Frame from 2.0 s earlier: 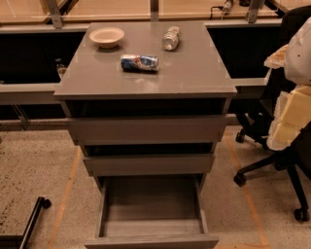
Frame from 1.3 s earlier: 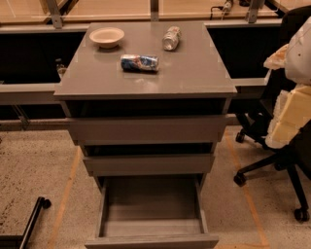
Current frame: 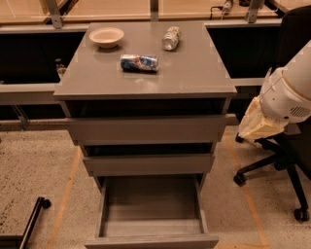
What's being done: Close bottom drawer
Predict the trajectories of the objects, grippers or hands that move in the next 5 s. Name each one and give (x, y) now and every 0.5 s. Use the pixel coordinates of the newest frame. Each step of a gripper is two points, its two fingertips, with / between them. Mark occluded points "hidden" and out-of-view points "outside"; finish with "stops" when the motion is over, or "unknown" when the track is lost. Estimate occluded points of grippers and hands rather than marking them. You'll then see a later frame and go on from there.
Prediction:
white robot gripper with yellow fingers: (240, 130)/(242, 136) (234, 136)/(236, 141) (225, 144)/(227, 149) (215, 154)/(216, 158) (204, 163)/(206, 167) (198, 176)/(199, 180) (191, 188)/(192, 192) (188, 194)/(190, 198) (187, 203)/(189, 207) (189, 212)/(190, 216) (189, 218)/(190, 222)

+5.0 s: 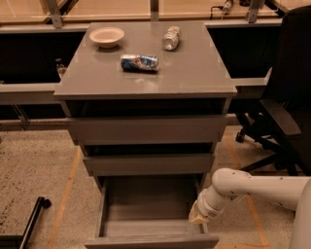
grey bottom drawer: (152, 214) (152, 214) (152, 214) (152, 214) (152, 214) (151, 209) (151, 204) (151, 202) (151, 196) (151, 195) (150, 190)
white robot gripper with yellow fingers: (189, 218)/(190, 222) (187, 220)/(188, 224) (187, 227)/(189, 231) (188, 237)/(190, 240) (190, 247)/(191, 247) (187, 247)/(190, 247) (187, 240)/(190, 243) (186, 237)/(189, 240) (185, 227)/(188, 231) (184, 223)/(187, 227) (183, 215)/(186, 218)

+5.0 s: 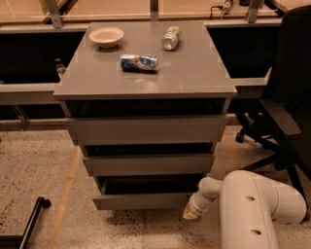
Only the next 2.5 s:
white robot gripper with yellow fingers: (183, 215)/(186, 218) (183, 213)/(186, 216) (183, 208)/(186, 211) (184, 204)/(186, 210) (185, 199)/(186, 217) (186, 194)/(187, 223)

